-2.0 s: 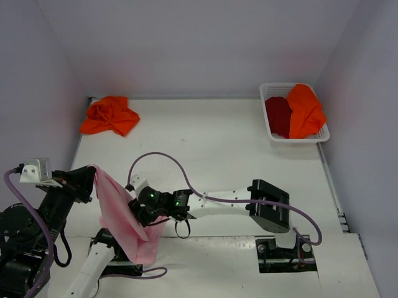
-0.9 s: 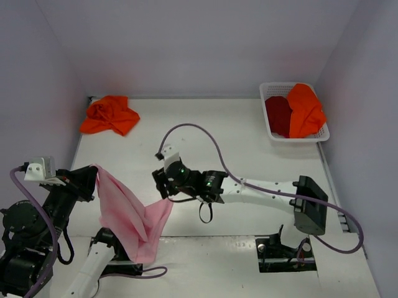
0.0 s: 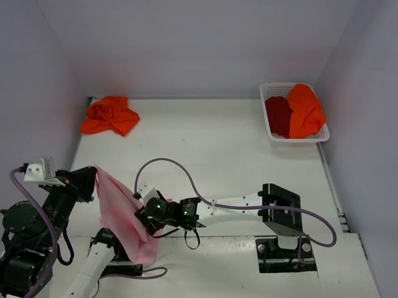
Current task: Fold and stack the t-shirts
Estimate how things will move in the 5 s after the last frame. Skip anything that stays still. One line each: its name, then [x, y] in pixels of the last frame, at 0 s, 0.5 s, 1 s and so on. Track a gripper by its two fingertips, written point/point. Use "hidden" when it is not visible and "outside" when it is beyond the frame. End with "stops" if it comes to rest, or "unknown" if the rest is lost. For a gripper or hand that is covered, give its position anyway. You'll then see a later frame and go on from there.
pink t-shirt: [129, 219] [131, 217] [146, 204] [162, 194] [167, 190] [140, 201] [128, 207] stops
left gripper: [95, 166]/[97, 169] [93, 167]/[95, 170] [94, 168]/[96, 170] [97, 168]/[99, 171] [94, 166]/[96, 169] [86, 165]/[88, 168] [84, 165]/[86, 168] [86, 166]/[88, 169] stops
right gripper: [136, 212]/[158, 191] [143, 205]/[146, 202] [187, 173]/[190, 170] [223, 150]/[225, 148] [244, 144]/[246, 142] [258, 141]/[260, 138] [213, 158]/[221, 153] [151, 182]/[168, 173] [136, 191]/[152, 182] [124, 203]/[139, 194] [122, 206]/[136, 199]

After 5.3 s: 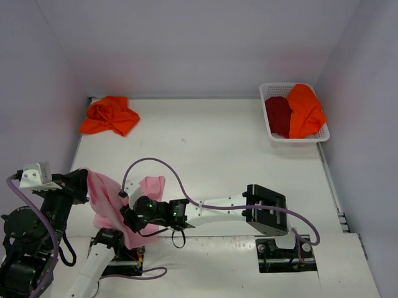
pink t-shirt: [126, 207] [126, 207] [132, 202] [139, 199] [154, 191] [159, 189] [154, 190] [139, 196] stops
left gripper: [86, 169]/[88, 171] [85, 170]/[86, 173] [88, 171]/[89, 173] [93, 169]/[95, 171] [105, 161]/[106, 164] [115, 152]/[117, 155] [114, 148]/[116, 151] [114, 145]/[116, 148] [111, 148]/[113, 151] [109, 149]/[111, 152] [106, 150]/[108, 153]
right gripper: [121, 209]/[134, 202] [135, 202]/[137, 200] [176, 175]/[178, 173] [190, 171]/[192, 169] [216, 157]/[218, 155] [231, 152]/[233, 151] [246, 144]/[249, 142] [216, 161]/[229, 151] [160, 198]/[185, 178] [145, 201]/[171, 181] [139, 197]/[163, 178]

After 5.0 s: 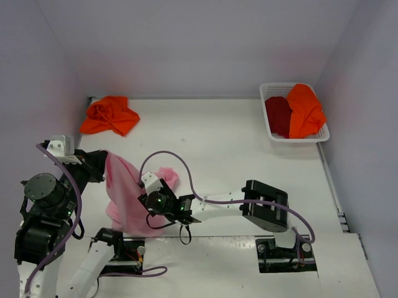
pink t-shirt: [137, 197] [137, 197] [137, 197] [139, 197] [141, 196] [144, 195] [146, 195] stops
right gripper: [139, 197]/[162, 179] [141, 195]/[164, 178] [145, 197]/[165, 182] [150, 195]/[161, 186] [155, 192]/[161, 188] [161, 189]/[166, 186] [166, 188]/[172, 183] [166, 191]/[180, 180] [167, 192]/[186, 178] [168, 190]/[189, 175] [167, 189]/[189, 173]

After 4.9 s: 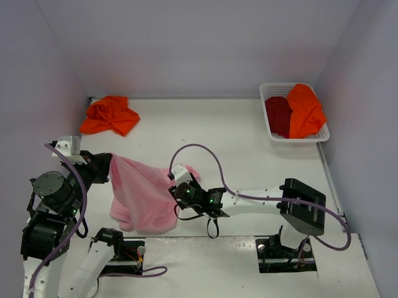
pink t-shirt: [149, 194] [148, 195] [148, 195] [147, 196] [146, 196] [146, 196] [146, 196] [154, 190] [162, 185] [172, 180] [178, 180]
right gripper: [169, 189]/[191, 173] [162, 189]/[184, 173] [157, 190]/[179, 173] [155, 196]/[176, 179] [154, 199]/[172, 184] [155, 196]/[166, 188] [157, 193]/[161, 190] [179, 178]/[182, 175] [200, 162]/[202, 161] [221, 154]/[223, 152] [225, 155]/[227, 153]

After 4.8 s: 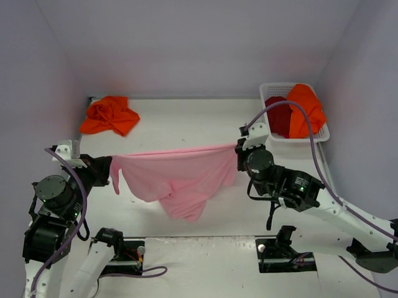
pink t-shirt: [178, 176] [178, 189] [180, 180] [187, 166] [192, 162] [198, 164] stops
left gripper: [111, 156]/[113, 158] [108, 156]/[110, 159] [116, 142]/[118, 145] [131, 122]/[132, 125] [147, 116]/[148, 119] [172, 118]/[174, 120] [183, 114]/[184, 115] [185, 111]/[187, 113] [179, 102]/[188, 101] [180, 114]/[196, 114] [187, 140]/[206, 142]
right gripper: [235, 148]/[237, 146] [203, 170]/[206, 168] [233, 148]/[236, 147] [237, 135]/[239, 134] [239, 133]/[242, 132] [241, 137]/[243, 136] [243, 138]/[245, 137] [242, 139]/[244, 138] [237, 128]/[260, 126] [233, 130]/[268, 128] [230, 141]/[266, 140]

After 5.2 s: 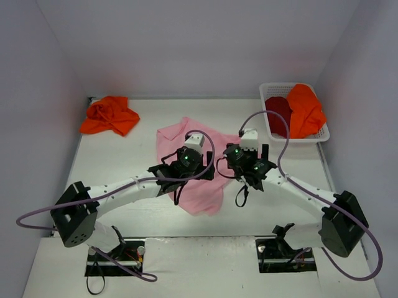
left gripper: [190, 149]/[210, 152] [195, 159]/[215, 161] [201, 169]/[220, 170] [206, 178]/[223, 179] [208, 187]/[225, 186] [191, 195]/[207, 192] [168, 209]/[186, 206] [171, 202]/[192, 202] [181, 194]/[201, 192] [185, 185]/[203, 181] [184, 181]/[201, 176]
right gripper: [229, 145]/[266, 145] [237, 137]/[274, 138] [246, 130]/[283, 132] [253, 123]/[290, 127] [258, 120]/[295, 128] [259, 120]/[295, 129] [258, 120]/[294, 129] [245, 134]/[280, 141] [244, 145]/[277, 152] [245, 148]/[277, 157] [248, 150]/[279, 160]

